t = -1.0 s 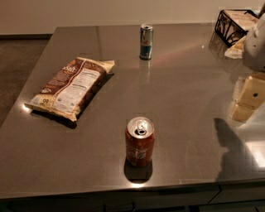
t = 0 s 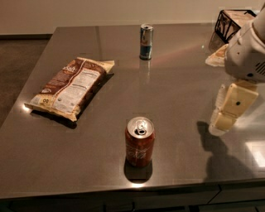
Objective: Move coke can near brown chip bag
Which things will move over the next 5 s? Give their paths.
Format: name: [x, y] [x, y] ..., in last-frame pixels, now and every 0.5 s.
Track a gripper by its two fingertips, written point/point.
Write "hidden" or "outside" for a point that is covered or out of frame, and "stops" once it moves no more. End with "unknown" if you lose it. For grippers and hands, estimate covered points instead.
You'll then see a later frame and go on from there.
red coke can: [140, 142] [140, 142] [140, 142] [140, 142] [140, 142] [140, 142] [140, 143] [135, 137] [128, 123] [121, 109] [114, 96]
robot gripper: [214, 132]/[206, 62] [191, 146]/[183, 71] [169, 159]/[159, 82] [157, 172]/[144, 92] [151, 179]/[136, 100] [144, 176]/[132, 109] [132, 159]/[128, 123] [126, 148]/[123, 116] [118, 130]/[116, 102] [111, 115]/[111, 90] [104, 100]/[106, 79]

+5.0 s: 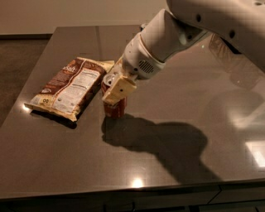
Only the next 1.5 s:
red coke can: [114, 96] [109, 93] [104, 93] [101, 94]
robot gripper: [104, 100]/[106, 79] [98, 96]/[101, 76] [92, 97]/[96, 76] [89, 98]/[93, 77]

